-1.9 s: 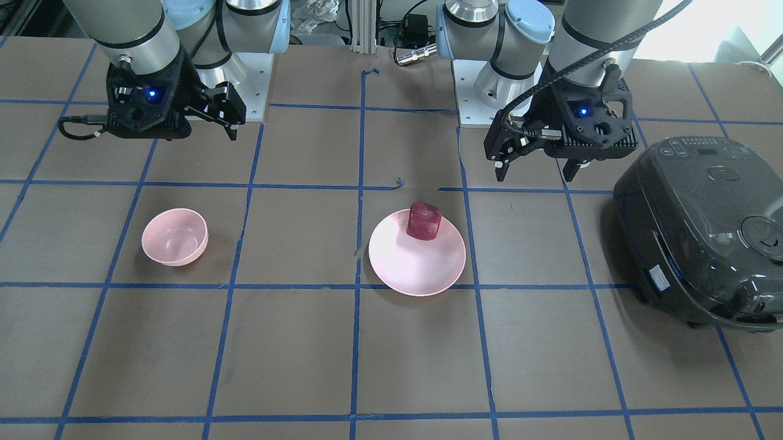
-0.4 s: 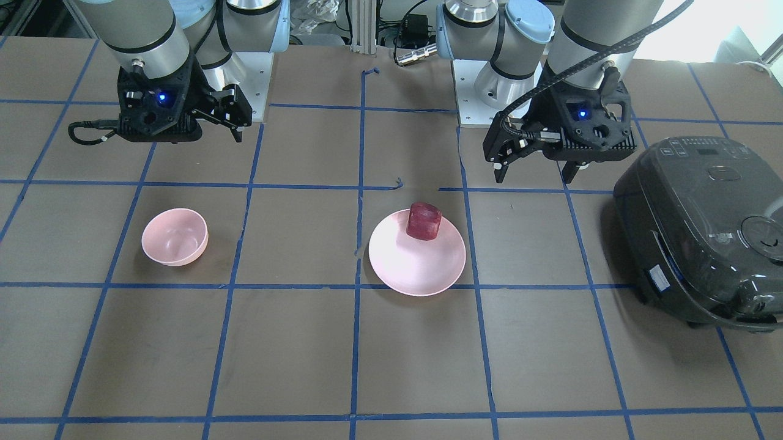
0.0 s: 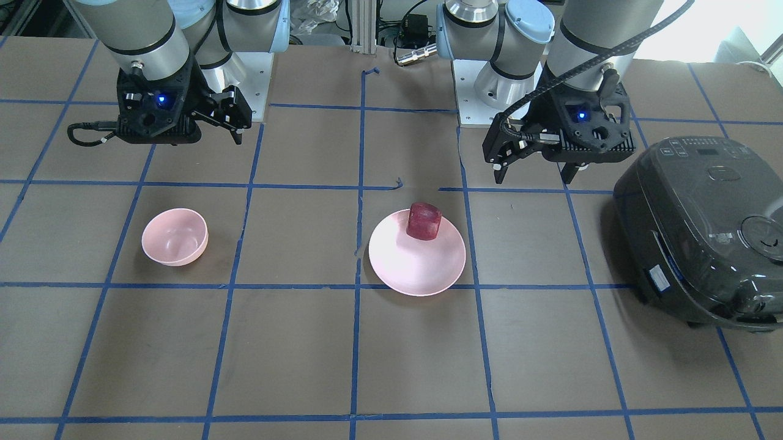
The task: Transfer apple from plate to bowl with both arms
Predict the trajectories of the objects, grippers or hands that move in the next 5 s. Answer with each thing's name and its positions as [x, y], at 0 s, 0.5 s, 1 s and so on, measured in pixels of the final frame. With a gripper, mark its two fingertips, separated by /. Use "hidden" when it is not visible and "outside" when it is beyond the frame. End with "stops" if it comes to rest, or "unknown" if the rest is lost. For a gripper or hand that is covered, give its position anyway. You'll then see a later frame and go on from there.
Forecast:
robot's left gripper: [561, 180]/[500, 180] [561, 180]/[500, 181] [560, 180]/[500, 181] [560, 181]/[499, 181] [558, 180]/[498, 180] [547, 181]/[488, 182] [487, 176]/[436, 178] [456, 183]/[412, 181] [449, 210]/[407, 205] [447, 227]/[406, 220] [446, 227]/[405, 220]
robot's right gripper: [237, 140]/[179, 141] [237, 143]/[180, 144] [238, 144]/[180, 145] [225, 146]/[165, 145] [222, 149]/[162, 148] [219, 148]/[158, 147] [206, 153]/[145, 150] [171, 182]/[114, 175] [166, 233]/[116, 227] [179, 244]/[136, 239] [172, 238]/[150, 236]

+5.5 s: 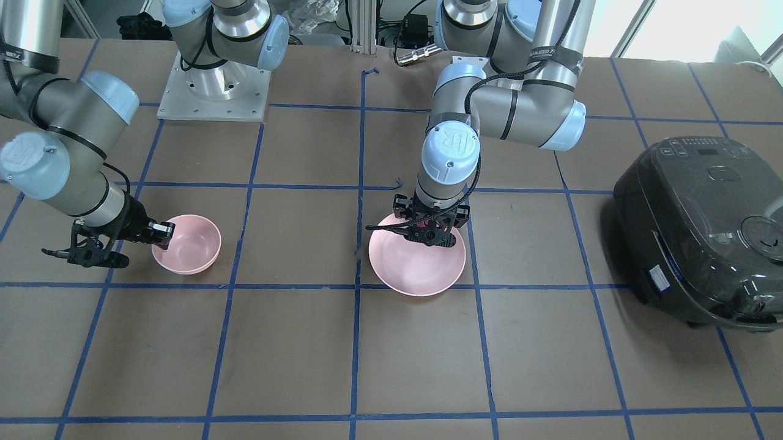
dark red apple: [423, 221] [426, 224] [428, 227] [420, 224] [400, 216] [383, 216] [352, 221] [313, 230] [303, 233] [294, 236] [289, 237]
small pink bowl: [187, 244] [229, 234] [271, 224] [294, 222] [288, 231] stops
robot's left gripper: [440, 228]/[411, 223] [447, 235]/[415, 231] [458, 231]/[421, 228] [444, 222]/[406, 223] [418, 211]/[381, 213] [407, 210]/[370, 211] [371, 218]/[334, 219] [329, 227]/[293, 230] [307, 234]/[272, 240] stops
robot's right gripper: [166, 243]/[163, 243] [212, 238]/[210, 238] [267, 224]/[265, 224] [277, 223]/[275, 223] [269, 232]/[263, 231] [253, 248]/[214, 243] [203, 256]/[157, 249] [169, 258]/[122, 249] [151, 253]/[105, 242] [145, 251]/[97, 239] [139, 250]/[92, 238]

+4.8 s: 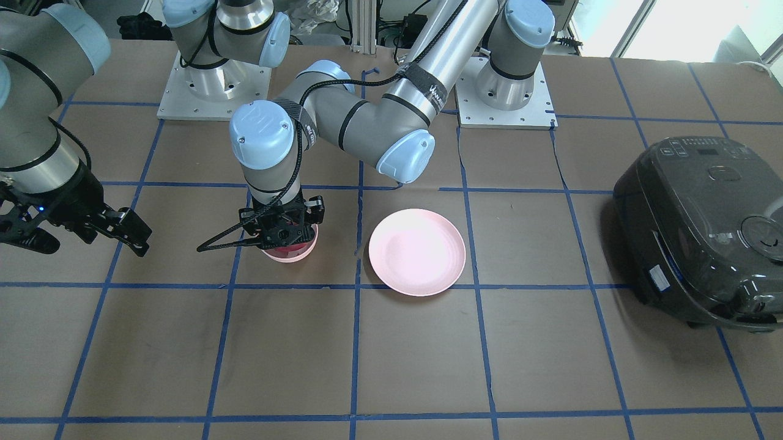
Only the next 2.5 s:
robot's left gripper: [306, 231]/[273, 237] [316, 225]/[272, 233] [340, 224]/[291, 230] [416, 197]/[360, 204] [513, 146]/[454, 154] [547, 134]/[488, 137]
robot's right gripper: [143, 251]/[95, 239] [132, 247]/[84, 234] [121, 226]/[70, 211] [140, 187]/[86, 176] [229, 153]/[171, 152] [239, 151]/[181, 150]

